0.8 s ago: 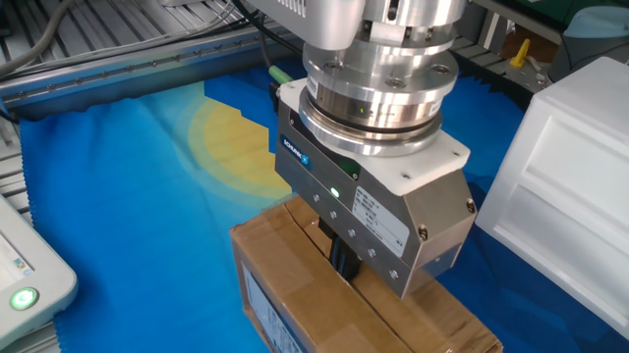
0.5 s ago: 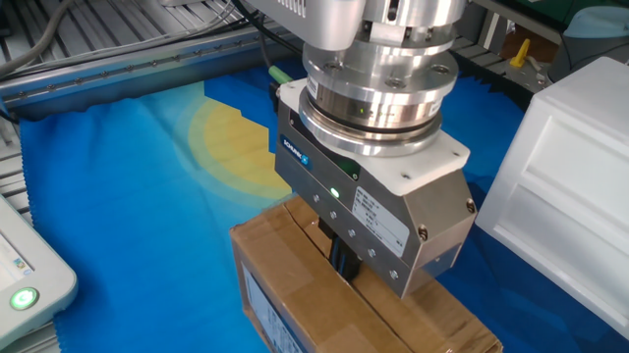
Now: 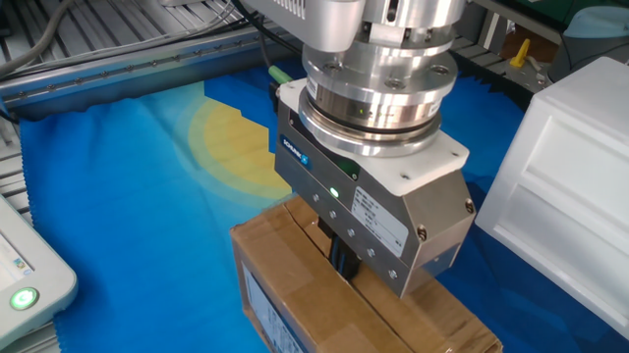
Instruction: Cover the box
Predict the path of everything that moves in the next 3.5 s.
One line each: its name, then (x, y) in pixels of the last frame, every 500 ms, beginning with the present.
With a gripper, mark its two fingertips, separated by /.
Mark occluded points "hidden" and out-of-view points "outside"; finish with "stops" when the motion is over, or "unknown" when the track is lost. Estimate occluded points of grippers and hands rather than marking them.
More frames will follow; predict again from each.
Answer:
robot gripper: (339, 273)/(350, 280) (339, 274)/(350, 281) (338, 275)/(349, 282) (339, 273)/(350, 281) (342, 264)/(353, 272) (358, 220)/(370, 227) (388, 120)/(401, 124) (381, 80)/(395, 84)

